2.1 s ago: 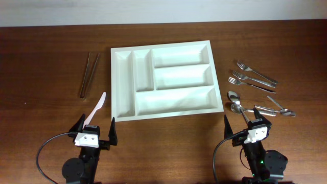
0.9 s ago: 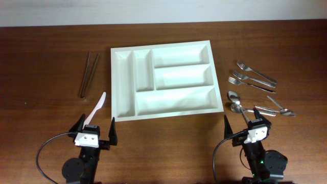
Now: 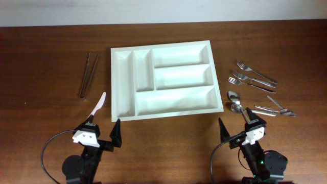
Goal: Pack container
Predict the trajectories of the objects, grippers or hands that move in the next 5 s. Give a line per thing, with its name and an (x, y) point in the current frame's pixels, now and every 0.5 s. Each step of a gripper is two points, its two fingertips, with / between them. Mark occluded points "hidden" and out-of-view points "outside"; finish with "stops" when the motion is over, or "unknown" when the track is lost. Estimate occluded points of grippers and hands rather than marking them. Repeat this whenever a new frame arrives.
robot's left gripper: (93, 116)/(118, 119) (78, 107)/(106, 105) (70, 71)/(98, 71) (51, 74)/(81, 71) (47, 85)/(75, 81) (52, 85)/(79, 81) stops
robot's right gripper: (220, 119)/(245, 109) (220, 119)/(243, 114) (235, 79)/(262, 74) (248, 76)/(273, 80) (261, 66)/(285, 73) (256, 85)/(279, 92) (238, 87)/(261, 88) (243, 78)/(266, 79) (249, 74)/(273, 71) (248, 82)/(266, 76) (243, 84)/(259, 77)

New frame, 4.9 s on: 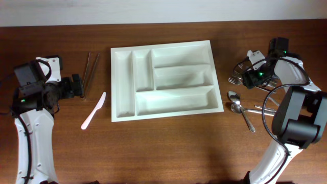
steel fork with broad handle: (254, 79) (251, 82) (250, 87) (249, 93) (249, 93) (250, 92) (252, 93) (253, 93) (251, 92) (254, 89) (241, 73)
long slim steel fork: (251, 85) (250, 87) (249, 92) (248, 97) (247, 98) (247, 98) (247, 98) (245, 97) stops
robot's right gripper: (244, 83)/(261, 76) (239, 87)/(252, 81) (239, 87)/(251, 84) (238, 93)/(252, 95) (239, 87)/(255, 89) (243, 87)/(256, 88) (244, 88)/(256, 88) (247, 90)/(254, 90) (250, 89)/(251, 89) (253, 88)/(253, 88) (243, 64)/(243, 64)

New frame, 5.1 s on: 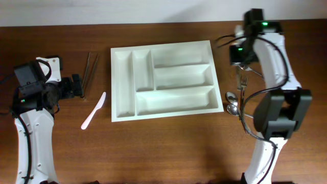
steel fork with broad handle: (238, 69) (201, 67) (187, 62) (187, 54) (179, 59) stops
long slim steel fork: (243, 97) hidden hidden hidden hidden hidden (243, 97) (243, 97) (244, 97) (247, 96) (229, 62)
robot's right gripper: (234, 63)/(234, 63) (192, 66)/(192, 66) (181, 57)/(181, 57) (182, 53)/(182, 53) (178, 59)/(179, 53) (204, 28)/(210, 25) (254, 57)/(260, 59) (241, 88)/(251, 92) (242, 95)/(246, 96) (248, 95)/(248, 95) (230, 50)/(230, 50)

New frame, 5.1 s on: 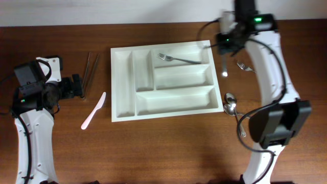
long slim steel fork: (224, 54) hidden (181, 60) stops
steel fork: (256, 73) (256, 73) (256, 73) (256, 73) (256, 73) (256, 73) (256, 74) (255, 75) (249, 67) (220, 55) (183, 57)
robot's right gripper: (215, 47)/(215, 47) (185, 46)/(185, 46) (181, 58)/(183, 48) (228, 33)/(250, 30) (260, 47)/(278, 44) (250, 75)/(260, 67) (250, 80)/(259, 72) (253, 75)/(253, 75) (253, 76)/(253, 76) (205, 53)/(205, 53) (187, 49)/(187, 49)

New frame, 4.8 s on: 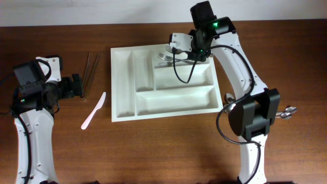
steel fork: (186, 54) (178, 62) stops
large steel spoon: (236, 113) (236, 113) (236, 113) (236, 113) (236, 113) (236, 113) (236, 113) (236, 113) (236, 113) (236, 114) (238, 103)
robot's right gripper: (189, 52)/(189, 51) (185, 51)/(185, 45) (209, 48)/(219, 41) (260, 65)/(272, 70) (269, 69)/(278, 75) (288, 63)/(302, 70) (240, 104)/(257, 107) (239, 112)/(251, 113) (233, 120)/(242, 121) (234, 120)/(239, 121) (240, 112)/(240, 112)

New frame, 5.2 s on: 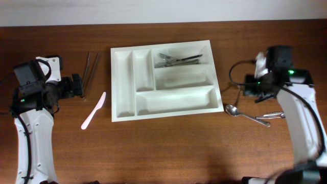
large steel spoon: (239, 95) (253, 109) (254, 110) (255, 110) (255, 110) (255, 111) (255, 111) (255, 111) (256, 111) (258, 109) (260, 110)
robot's right gripper: (248, 88)/(248, 88) (241, 78)/(241, 78) (249, 99)/(255, 100) (243, 102)/(251, 101) (243, 99)/(252, 97) (237, 103)/(246, 102) (237, 102)/(246, 101) (236, 102)/(246, 101) (238, 105)/(244, 104) (246, 102)/(250, 101) (249, 100)/(255, 99)

